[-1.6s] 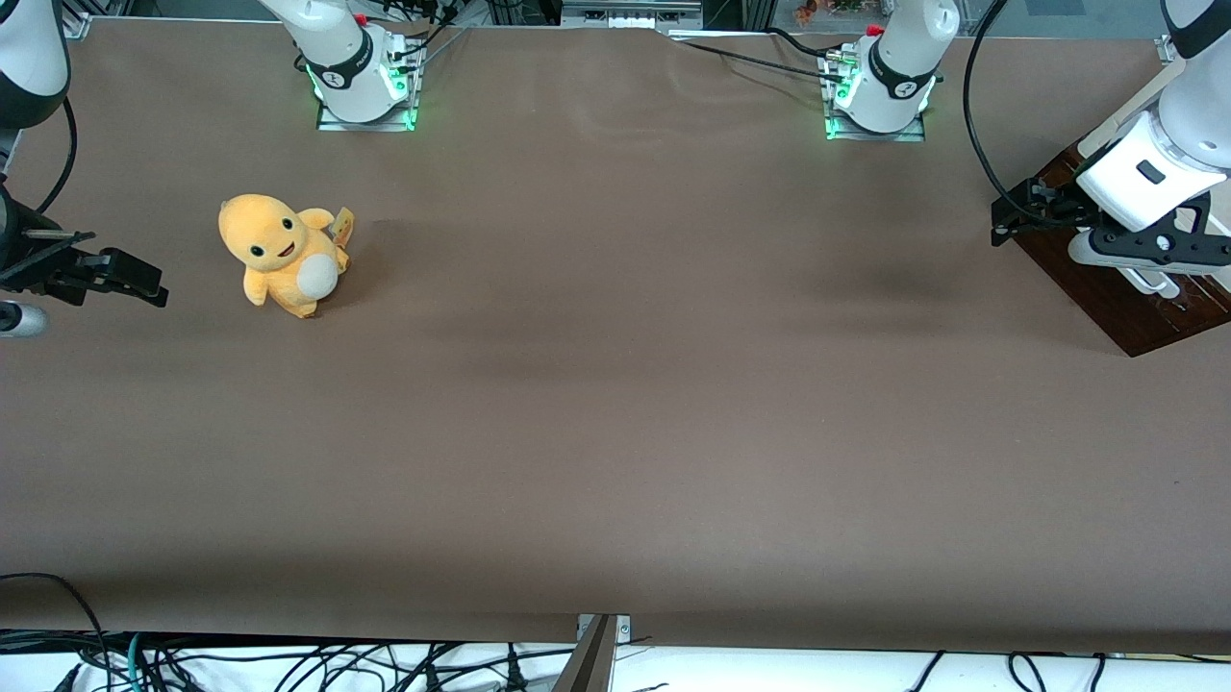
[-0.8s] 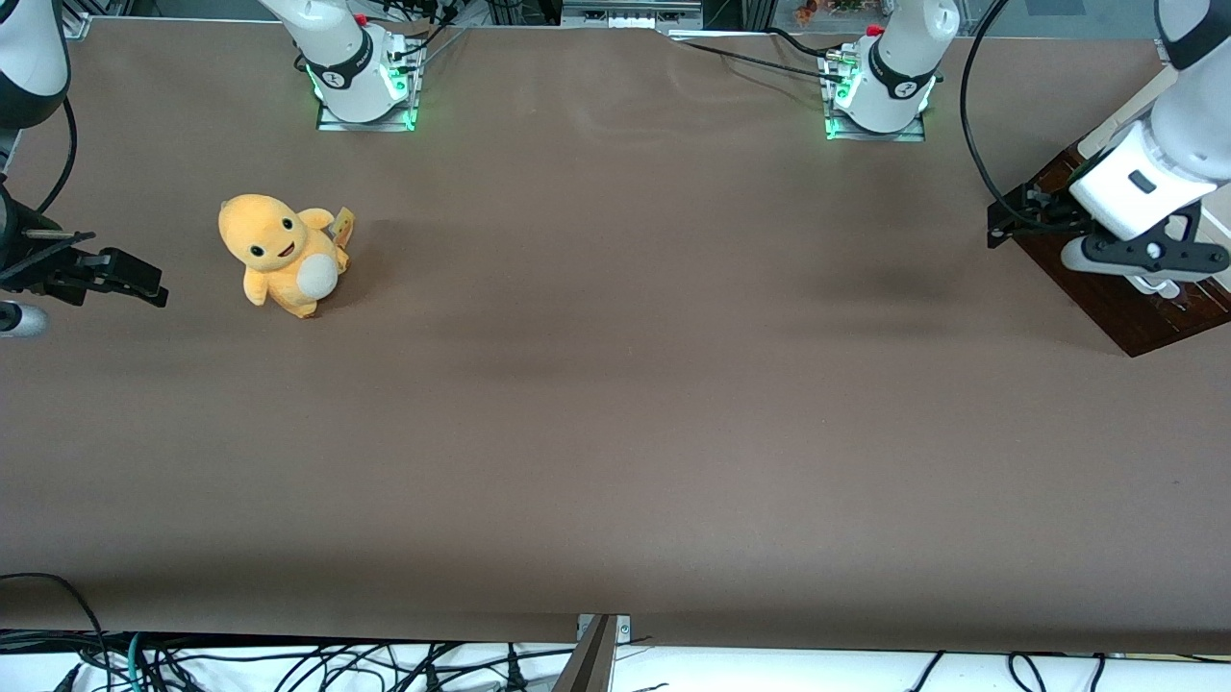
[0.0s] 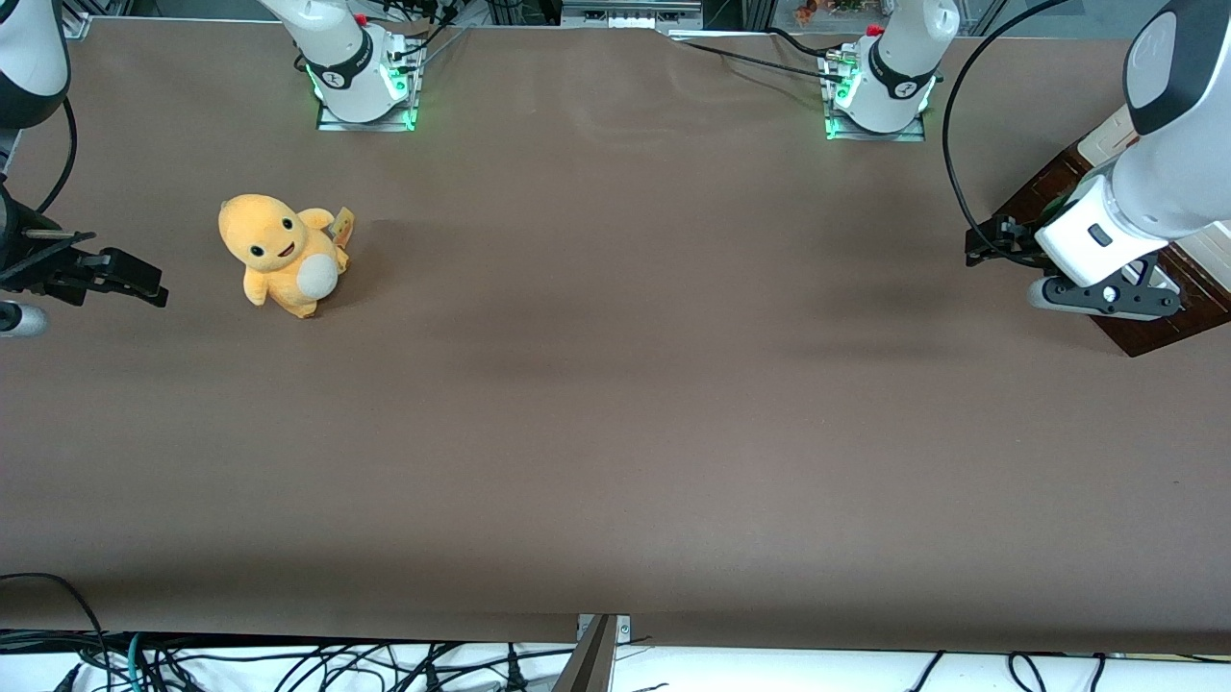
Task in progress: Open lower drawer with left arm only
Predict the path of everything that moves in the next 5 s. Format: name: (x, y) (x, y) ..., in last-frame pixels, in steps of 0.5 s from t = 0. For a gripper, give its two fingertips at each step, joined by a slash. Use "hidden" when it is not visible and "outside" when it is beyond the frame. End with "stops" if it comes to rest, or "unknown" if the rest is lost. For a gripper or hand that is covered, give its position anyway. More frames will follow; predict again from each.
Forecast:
gripper: (970, 259)/(1042, 267) (981, 265)/(1056, 268) (993, 261)/(1070, 252) (1007, 267)/(1073, 249) (1017, 280)/(1060, 255) (1073, 273)/(1113, 250) (1081, 264)/(1117, 244) (1092, 256)/(1120, 242) (1102, 251)/(1115, 243) stops

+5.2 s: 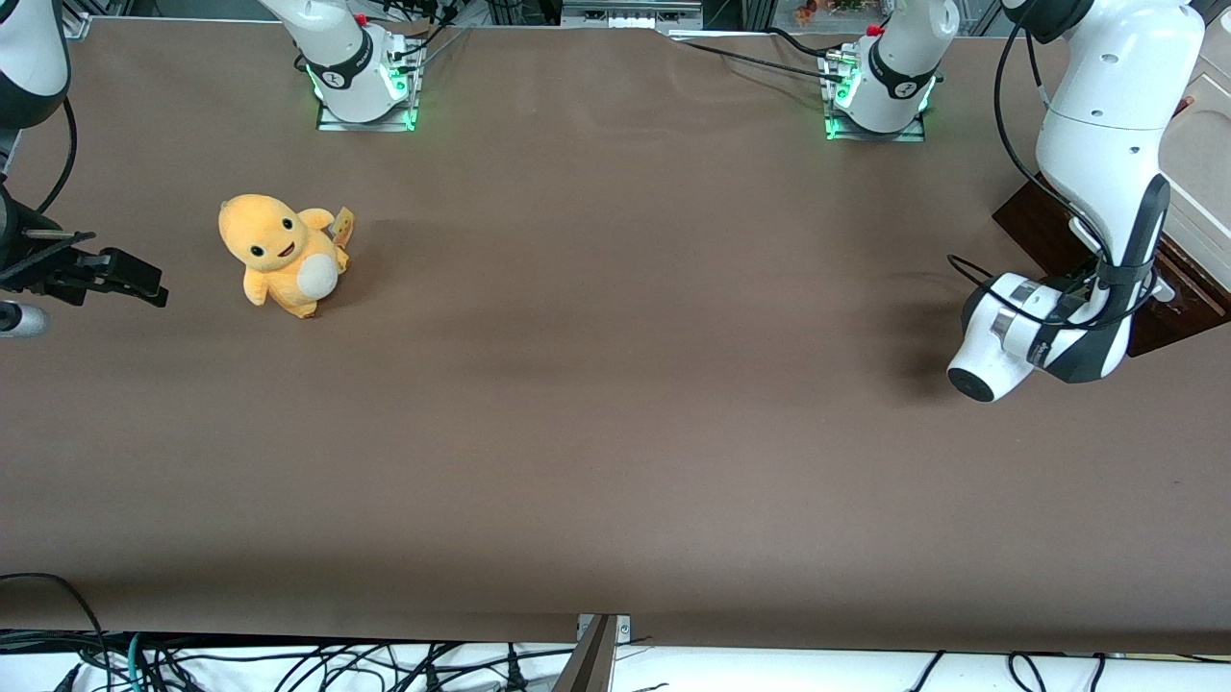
dark wooden lower drawer with white handle: (1150, 238) (1141, 246) (1135, 251) (1132, 253) (1128, 255) (1125, 258) (1119, 262) stops
gripper: (1100, 253)/(1109, 248) (1090, 260)/(1099, 255) (1083, 265)/(1091, 260) (1078, 268)/(1086, 263) (1074, 271)/(1082, 266) (1070, 273)/(1078, 268) (1063, 278)/(1071, 273) (1051, 277)/(1061, 271) (1030, 281)/(1065, 261) (1013, 287)/(1057, 262) (972, 292)/(1030, 273)

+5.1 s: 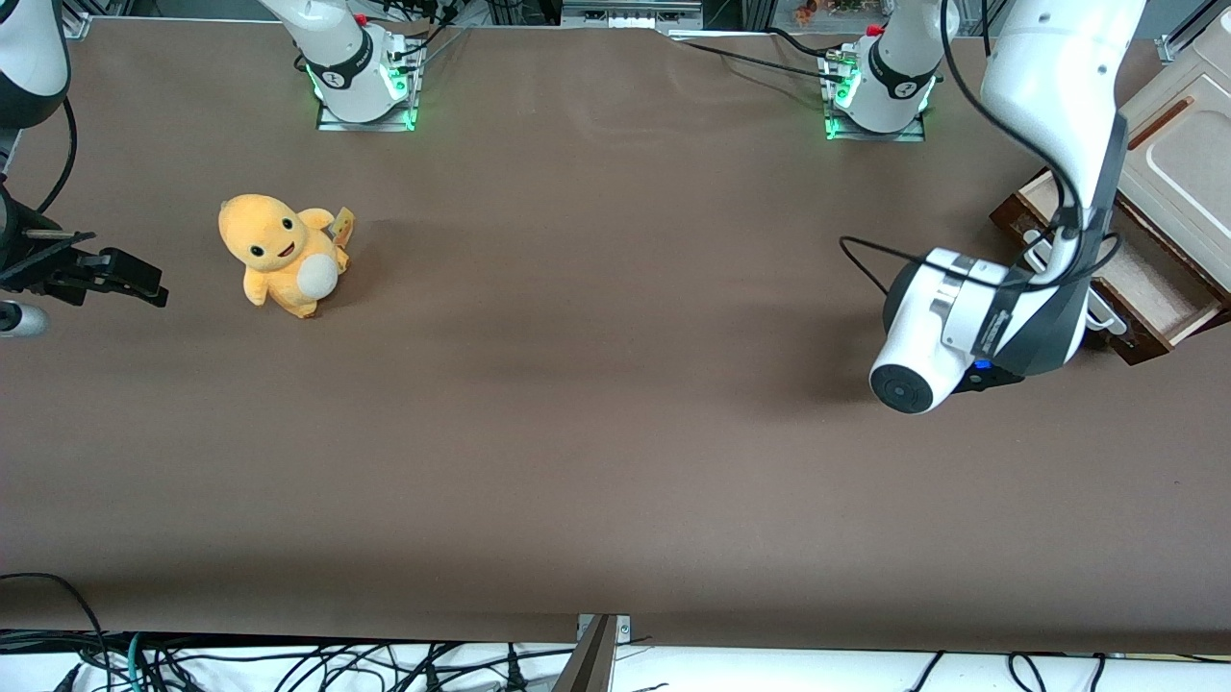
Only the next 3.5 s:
gripper: (955, 293)/(1016, 275) (879, 301)/(949, 290) (894, 298)/(969, 295) (925, 302)/(1002, 305) (978, 288)/(1054, 286) (1005, 265)/(1081, 271) stops

